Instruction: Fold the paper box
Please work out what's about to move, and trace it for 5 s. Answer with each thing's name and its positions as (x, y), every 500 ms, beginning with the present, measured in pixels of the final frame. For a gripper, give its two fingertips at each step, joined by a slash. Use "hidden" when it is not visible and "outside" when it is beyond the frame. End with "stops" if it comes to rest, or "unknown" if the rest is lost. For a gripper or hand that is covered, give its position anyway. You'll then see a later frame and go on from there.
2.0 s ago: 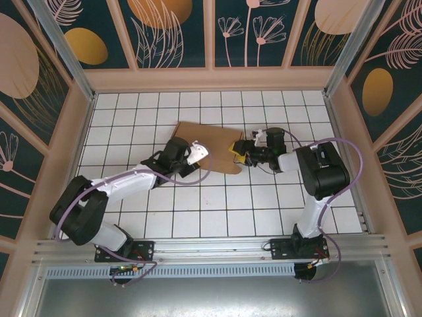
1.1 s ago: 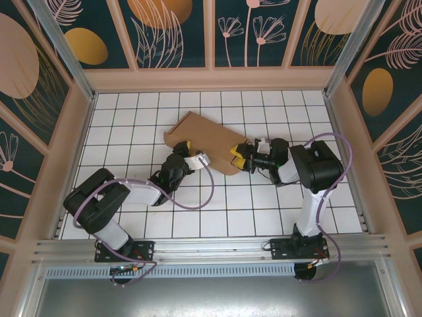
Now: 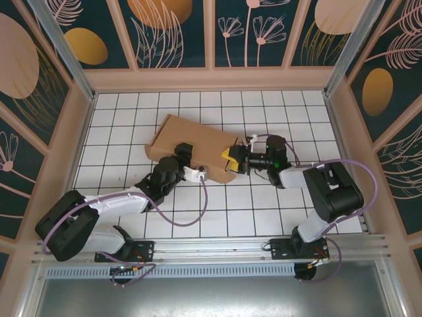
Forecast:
brown cardboard box: (193, 148) (193, 147) (202, 146) (205, 166) (205, 177) stops
robot's left gripper: (192, 146)/(192, 160) (192, 146)/(192, 152) (192, 144)/(192, 151) (199, 161)/(199, 170) (205, 170)/(206, 183) (207, 164)/(209, 187) (208, 165)/(210, 188) (209, 157)/(212, 181) (207, 153)/(211, 178) (205, 138)/(212, 165) (199, 128)/(204, 130)
robot's right gripper: (223, 155)/(224, 161) (224, 154)/(225, 162) (245, 145)/(254, 155) (256, 152)/(262, 157) (254, 155)/(260, 159) (257, 144)/(263, 147) (246, 156)/(246, 156) (243, 158)/(244, 158) (247, 146)/(247, 146) (253, 142)/(253, 142) (250, 142)/(250, 142)

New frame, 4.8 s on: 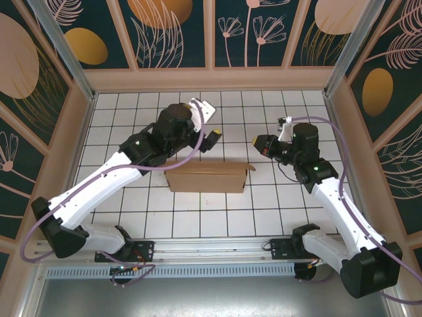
robot's left gripper: (194, 111)/(216, 130) (194, 131)/(194, 131) (191, 137)/(191, 137) (201, 154)/(201, 154) (203, 166)/(203, 166) stops
robot's right gripper: (253, 140)/(253, 140) (228, 152)/(228, 152) (226, 168)/(226, 168) (223, 168)/(223, 168) (224, 167)/(224, 167) (239, 163)/(245, 163) (239, 168)/(246, 168) (239, 168)/(248, 169) (237, 168)/(244, 170) (239, 158)/(245, 158) (222, 167)/(223, 166)

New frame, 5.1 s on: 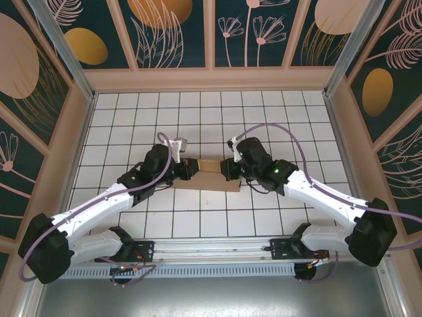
brown cardboard box: (203, 174) (203, 173) (201, 173) (203, 173) (209, 172) (218, 172) (227, 171) (225, 170) (225, 170) (224, 171) (222, 167)
robot's left gripper: (198, 163)/(199, 163) (159, 147)/(159, 147) (159, 157)/(159, 157) (157, 158)/(157, 158) (157, 158)/(157, 158) (147, 153)/(162, 147) (155, 162)/(169, 156) (162, 160)/(177, 155) (168, 163)/(184, 159) (178, 166)/(191, 162) (183, 166)/(190, 163)
robot's right gripper: (222, 166)/(223, 166) (222, 164)/(223, 164) (221, 165)/(222, 164) (220, 165)/(221, 165) (218, 164)/(222, 163) (229, 158)/(245, 158) (236, 155)/(251, 157) (248, 144)/(266, 147) (259, 159)/(276, 165) (258, 164)/(273, 170) (252, 161)/(261, 166)

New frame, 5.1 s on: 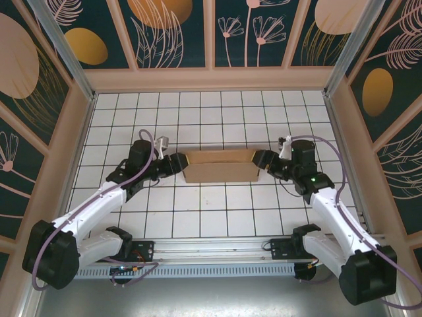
brown cardboard box: (222, 166) (214, 145) (212, 121) (211, 135) (211, 143) (212, 146) (211, 142) stops
robot's left gripper: (181, 164)/(189, 160) (177, 141)/(184, 138) (175, 116)/(182, 114) (175, 132)/(181, 129) (172, 134)/(178, 131) (174, 140)/(180, 136) (174, 135)/(180, 132) (174, 135)/(180, 132) (173, 137)/(184, 131) (165, 130)/(182, 124) (139, 123)/(161, 124)
robot's right gripper: (252, 157)/(260, 162) (245, 137)/(252, 142) (242, 116)/(249, 120) (238, 135)/(247, 136) (240, 135)/(249, 138) (240, 140)/(249, 143) (239, 133)/(248, 136) (238, 132)/(248, 135) (236, 131)/(248, 135) (237, 129)/(254, 133) (263, 108)/(281, 110)

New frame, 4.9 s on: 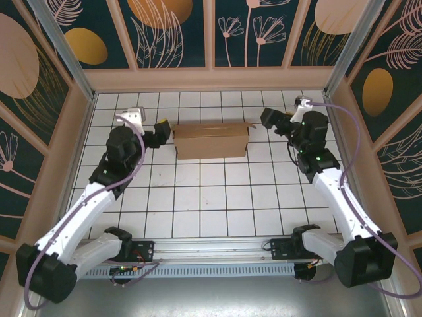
robot's left gripper: (143, 120)/(165, 119) (143, 134)/(162, 142) (152, 129)/(164, 139) (161, 125)/(169, 134) (165, 126)/(171, 133) (168, 125)/(171, 130) (170, 128)/(170, 128) stops
robot's right gripper: (265, 110)/(284, 114) (239, 123)/(252, 110) (239, 123)/(247, 114) (247, 126)/(255, 118) (249, 129)/(256, 123) (251, 129)/(256, 124) (256, 133)/(263, 124) (251, 135)/(256, 126) (252, 128)/(255, 123) (250, 126)/(251, 126) (247, 126)/(247, 126)

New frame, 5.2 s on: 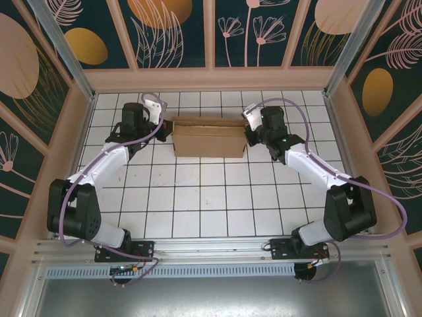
brown cardboard box: (209, 137) (209, 139) (210, 139) (210, 142) (211, 144) (212, 146) (212, 147) (212, 148) (212, 149) (212, 153) (212, 155)
robot's left gripper: (173, 123)/(173, 124) (172, 126)/(172, 126) (173, 127)/(173, 127) (173, 130)/(173, 130) (173, 135)/(173, 135) (175, 136)/(175, 136) (174, 136)/(174, 136) (174, 136)/(175, 136) (174, 138)/(174, 138) (175, 143)/(175, 143) (170, 149)/(177, 150)
robot's right gripper: (247, 126)/(247, 126) (245, 125)/(245, 124) (245, 125)/(245, 125) (247, 129)/(247, 129) (248, 132)/(248, 132) (249, 134)/(249, 134) (249, 136)/(249, 136) (251, 137)/(251, 137) (250, 139)/(250, 139) (250, 143)/(251, 143) (250, 143)/(250, 143)

